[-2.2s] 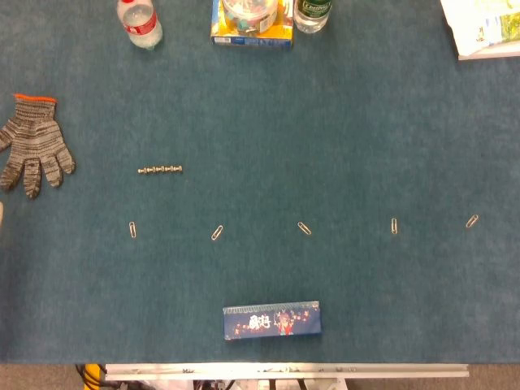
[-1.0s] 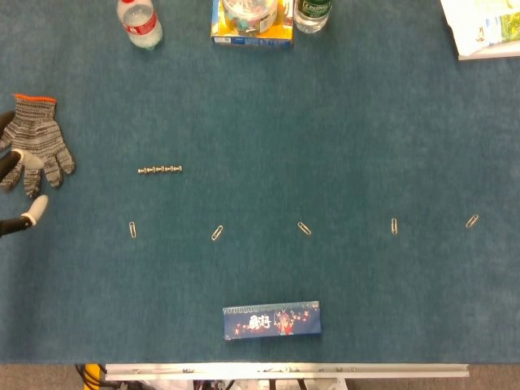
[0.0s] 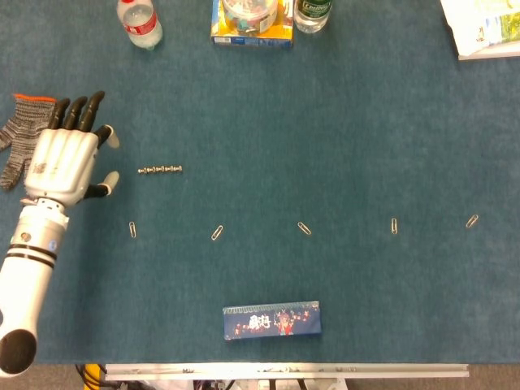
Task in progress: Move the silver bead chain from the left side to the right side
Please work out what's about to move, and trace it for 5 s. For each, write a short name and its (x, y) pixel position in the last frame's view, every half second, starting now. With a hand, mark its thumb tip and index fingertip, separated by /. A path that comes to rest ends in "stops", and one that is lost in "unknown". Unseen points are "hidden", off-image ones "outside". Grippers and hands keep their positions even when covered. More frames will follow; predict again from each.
left robot hand: (115, 173)/(116, 145) (135, 174)/(136, 148) (135, 176)/(135, 153) (147, 180)/(146, 157) (152, 179)/(151, 158) (153, 177)/(152, 158) (154, 177)/(151, 163) (153, 176)/(148, 165) (152, 175)/(147, 167) (151, 174)/(146, 167) (147, 173)/(143, 167)

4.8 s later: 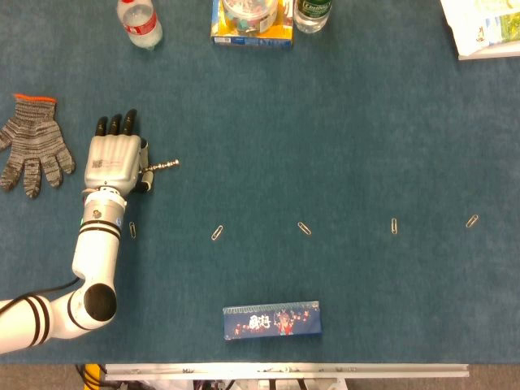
silver bead chain: (157, 167) (153, 169) (148, 176) (137, 199) (123, 219) (121, 222) (142, 199) (184, 172) (217, 162) (255, 153) (271, 144)
metal paper clip: (132, 230) (132, 230) (132, 230) (132, 230) (132, 230) (136, 226) (158, 203) (199, 178) (232, 169) (269, 161) (282, 153)
left robot hand: (149, 172)/(145, 167) (144, 173)/(140, 168) (137, 181)/(133, 176) (124, 203)/(120, 197) (111, 223)/(107, 217) (110, 225)/(105, 219) (132, 201)/(127, 195) (174, 174)/(170, 168) (209, 163)/(206, 158) (247, 154)/(243, 148) (255, 144)/(254, 122)

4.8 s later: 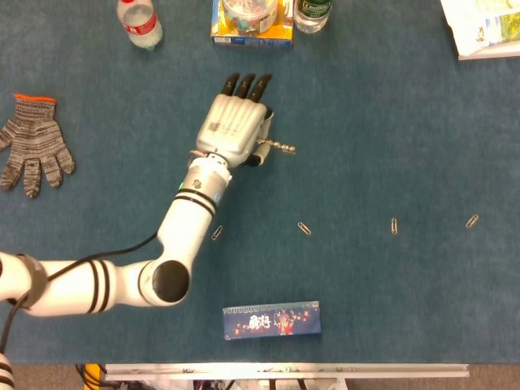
silver bead chain: (275, 145) (265, 143) (257, 141) stops
metal paper clip: (289, 151) (271, 156) (258, 160) stops
left robot hand: (266, 145)/(263, 138) (239, 144)/(240, 99) (196, 149)/(201, 82) (98, 194)/(97, 149) (29, 210)/(22, 174) outside outside outside outside outside outside
right robot hand: outside outside outside outside outside (491, 152)/(476, 106) (454, 140)/(430, 102) (394, 123)/(357, 97) (341, 116)/(302, 96) (312, 115)/(276, 99) (289, 120)/(257, 108)

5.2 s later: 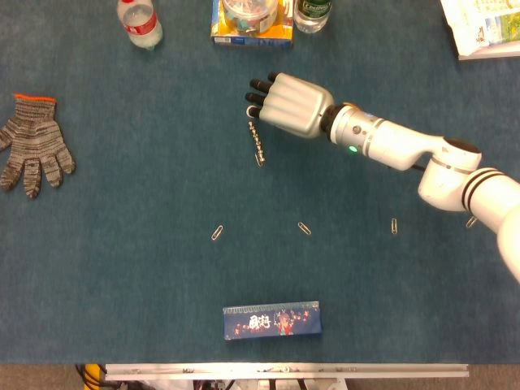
silver bead chain: (257, 141) (257, 141) (257, 142) (260, 142) (259, 142) (259, 142) (263, 141) (263, 141) (268, 143) stops
metal paper clip: (258, 160) (258, 160) (258, 160) (258, 160) (258, 160) (258, 160) (254, 156) (254, 156) (254, 154) (255, 147) (253, 145)
right robot hand: (280, 124)/(249, 113) (268, 130)/(240, 123) (266, 132)/(240, 126) (270, 131)/(245, 124) (272, 128)/(248, 122) (265, 132)/(242, 125) (277, 128)/(258, 121) (267, 136)/(246, 128) (274, 140)/(255, 132) (280, 141)/(262, 134) (278, 142)/(261, 134)

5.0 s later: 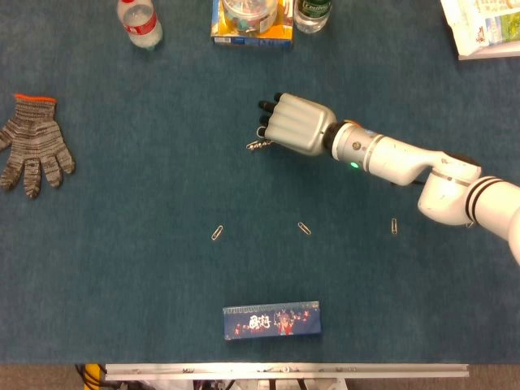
right robot hand: (278, 142)/(261, 134) (300, 139)/(283, 133) (303, 134)/(280, 121) (304, 132)/(279, 112) (299, 130)/(279, 109) (297, 132)/(279, 113) (296, 135)/(280, 116) (298, 139)/(284, 123) (296, 141)/(283, 126) (293, 141)/(282, 128) (291, 141)/(281, 130)

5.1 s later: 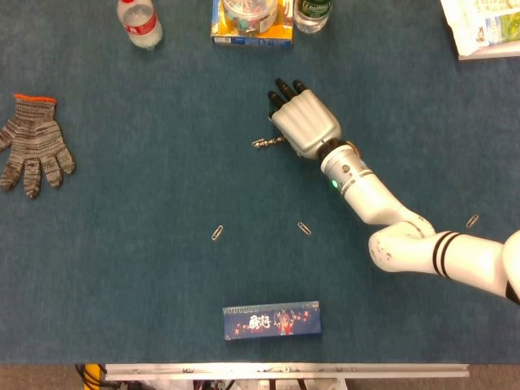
silver bead chain: (276, 141) (276, 141) (276, 141) (279, 141) (297, 136) (324, 142) (337, 161) (360, 186) (387, 206) (406, 216) (411, 231)
metal paper clip: (258, 142) (258, 142) (258, 142) (262, 147) (285, 136) (314, 138) (326, 157) (348, 182) (374, 200) (393, 210) (399, 224)
right robot hand: (290, 141)/(281, 130) (290, 141)/(283, 132) (288, 142)/(282, 134) (290, 141)/(284, 132) (300, 139)/(293, 131) (323, 144)/(316, 136) (338, 164)/(331, 156) (361, 189)/(354, 181) (390, 209)/(384, 200) (409, 220)/(405, 211) (414, 234)/(409, 225)

